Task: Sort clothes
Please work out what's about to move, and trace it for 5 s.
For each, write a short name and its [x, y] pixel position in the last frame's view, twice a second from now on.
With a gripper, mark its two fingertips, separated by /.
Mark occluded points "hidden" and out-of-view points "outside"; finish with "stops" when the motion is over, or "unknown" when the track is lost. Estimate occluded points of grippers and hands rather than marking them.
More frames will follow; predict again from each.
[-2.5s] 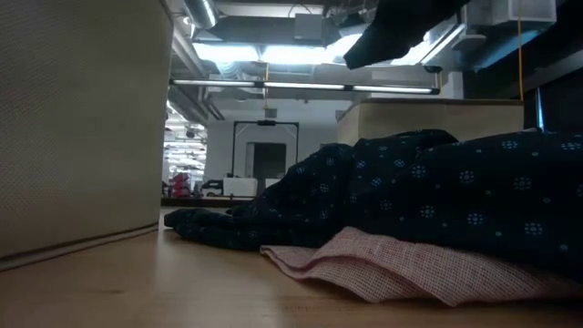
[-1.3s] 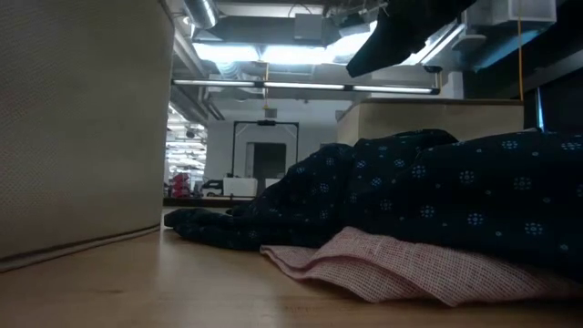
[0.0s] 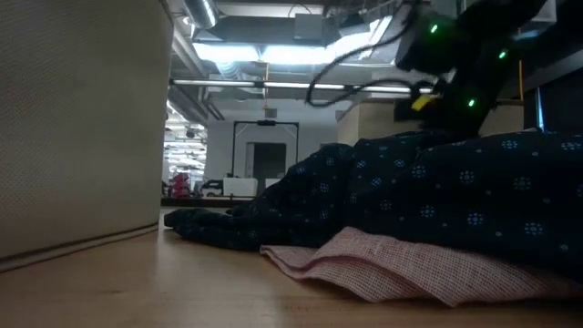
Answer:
blue-gray sock: hidden hidden hidden [352, 100] [325, 90] [299, 79] [285, 81] [274, 59] hidden hidden hidden
left gripper: outside outside outside [213, 24]/[204, 26] [245, 19]/[237, 22] [278, 15]/[270, 19] [297, 17]/[290, 21] outside outside outside outside
right gripper: [435, 169]/[424, 164] [402, 130]/[393, 125] [369, 91]/[361, 86] [335, 52]/[330, 46] outside outside outside outside outside [413, 28]/[410, 21] [419, 84]/[415, 78]

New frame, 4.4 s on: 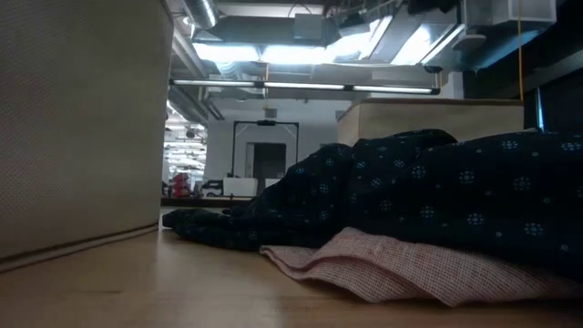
left gripper: outside outside outside outside [213, 20]/[206, 24] [232, 45]/[226, 56] stops
right gripper: [412, 14]/[408, 7] [419, 83]/[415, 77] [416, 87]/[413, 82] [417, 88]/[414, 83] [458, 116]/[453, 108] [492, 164]/[477, 159] [504, 177]/[486, 172] [506, 184]/[488, 180] [490, 183]/[478, 179] [473, 179]/[466, 175] [454, 164]/[448, 159]

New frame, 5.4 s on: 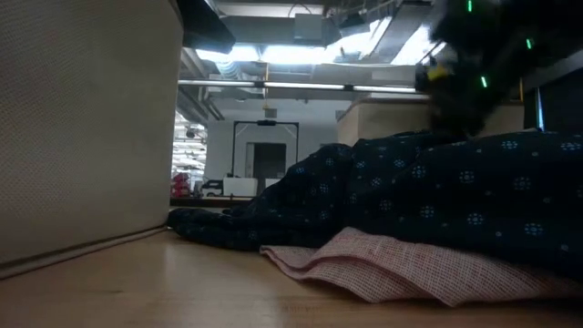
dark sock with teal and purple patches: hidden hidden [361, 98] [357, 94] [353, 90] [374, 129] [387, 144] [387, 144] [387, 144] [383, 140] [379, 146]
left gripper: [235, 42]/[228, 53] [267, 39]/[260, 50] [294, 38]/[288, 49] [302, 42]/[295, 51] [311, 46]/[303, 54] outside outside outside outside outside outside
right gripper: [439, 151]/[433, 146] [391, 112]/[387, 104] [353, 79]/[349, 69] [348, 75]/[345, 65] [344, 70]/[341, 61] [360, 111]/[355, 104] [376, 132]/[371, 127] [377, 132]/[371, 127] [377, 132]/[371, 127] [371, 114]/[366, 108] [368, 95]/[363, 89]

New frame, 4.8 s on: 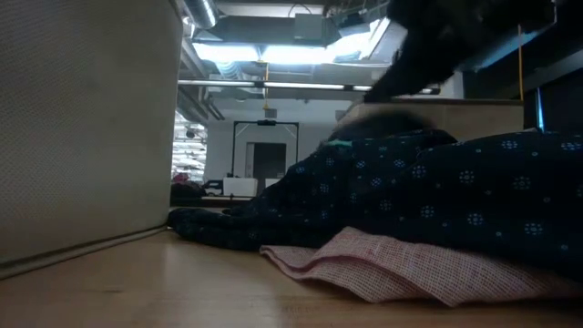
dark sock with teal and purple patches: [380, 138] [378, 159] [378, 159] [364, 115] [346, 60] [332, 23] [322, 14] [313, 4] hidden hidden hidden
left gripper: outside [261, 0]/[257, 17] [267, 14]/[261, 32] [278, 16]/[271, 33] [290, 15]/[282, 29] [297, 14]/[289, 27] outside outside outside outside outside
right gripper: [368, 103]/[363, 97] [368, 83]/[363, 77] [360, 140]/[350, 131] [347, 102]/[336, 94] [332, 40]/[323, 35] [322, 3]/[315, 0] outside outside [340, 26]/[335, 19] [342, 28]/[337, 21] [363, 36]/[358, 30]

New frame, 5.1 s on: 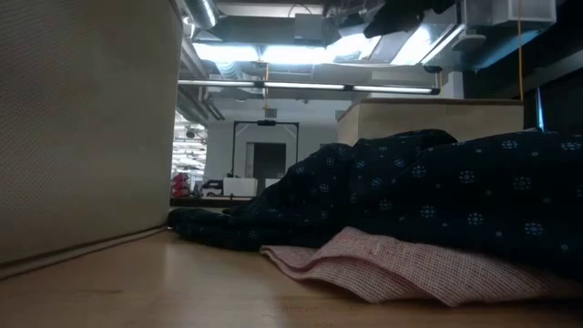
navy patterned shirt: [419, 197] [419, 197] [419, 197] [418, 195] [417, 193] [413, 187] [404, 172] [380, 148] [368, 148] [368, 143] [364, 134]
pink woven garment: [442, 255] [442, 255] [442, 255] [442, 254] [442, 254] [442, 250] [444, 241] stops
left gripper: outside outside [309, 39]/[300, 55] [310, 41]/[300, 57] [310, 42]/[300, 60] [311, 42]/[300, 60] [311, 40]/[300, 57] [329, 26]/[315, 45] [332, 26]/[317, 44] [329, 27]/[316, 40] [316, 27]/[307, 34]
right gripper: [368, 38]/[363, 32] [398, 82]/[394, 77] [476, 148]/[460, 144] [461, 152]/[446, 146] [445, 156]/[432, 149] [423, 143]/[413, 135] [393, 104]/[386, 95] [364, 40]/[358, 33] [352, 40]/[347, 32] [355, 37]/[349, 29] [366, 27]/[361, 21]

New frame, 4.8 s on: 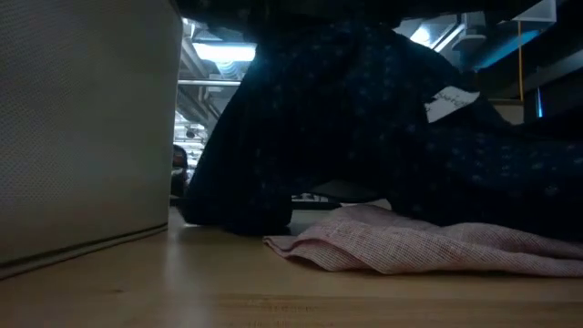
navy patterned shirt: [366, 135] [360, 132] [355, 125] [345, 104] [321, 70] [277, 31] [232, 0] hidden hidden hidden hidden
pink woven garment: [445, 236] [445, 236] [446, 234] [452, 227] [458, 221] stops
left gripper: [322, 27]/[313, 35] [306, 27]/[298, 33] [293, 20]/[286, 25] outside outside outside outside outside outside outside outside
right gripper: [359, 29]/[353, 23] [377, 25]/[372, 18] [384, 18]/[378, 12] outside [406, 56]/[404, 48] [407, 64]/[405, 52] [407, 73]/[407, 57] [407, 74]/[406, 57] [407, 74]/[406, 57] [405, 87]/[403, 73] [401, 108]/[397, 100]

